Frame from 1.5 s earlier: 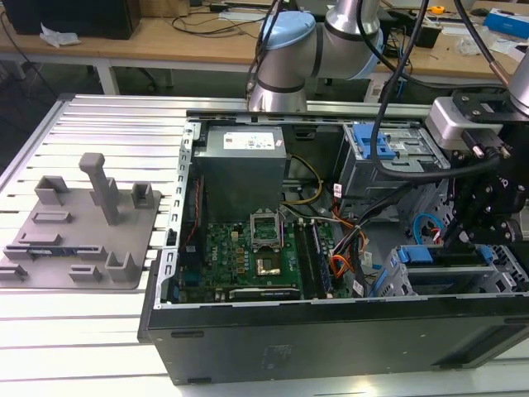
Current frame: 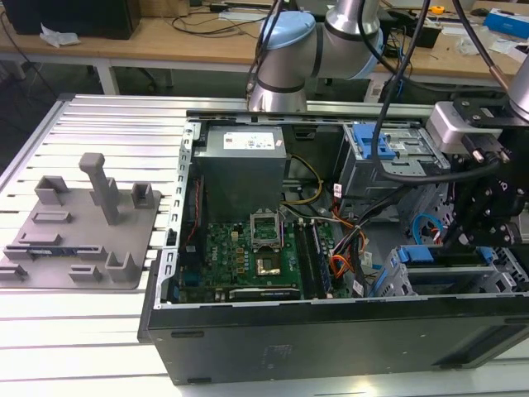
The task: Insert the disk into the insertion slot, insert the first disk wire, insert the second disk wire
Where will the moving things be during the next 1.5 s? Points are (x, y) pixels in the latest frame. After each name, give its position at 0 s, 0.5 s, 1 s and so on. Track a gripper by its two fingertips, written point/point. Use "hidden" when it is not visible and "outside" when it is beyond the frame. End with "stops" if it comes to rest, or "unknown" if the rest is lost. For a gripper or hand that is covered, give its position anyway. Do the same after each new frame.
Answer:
gripper: (455, 242)/(457, 246) (454, 244)/(456, 248) (452, 244)/(455, 250) (465, 213)/(478, 237)

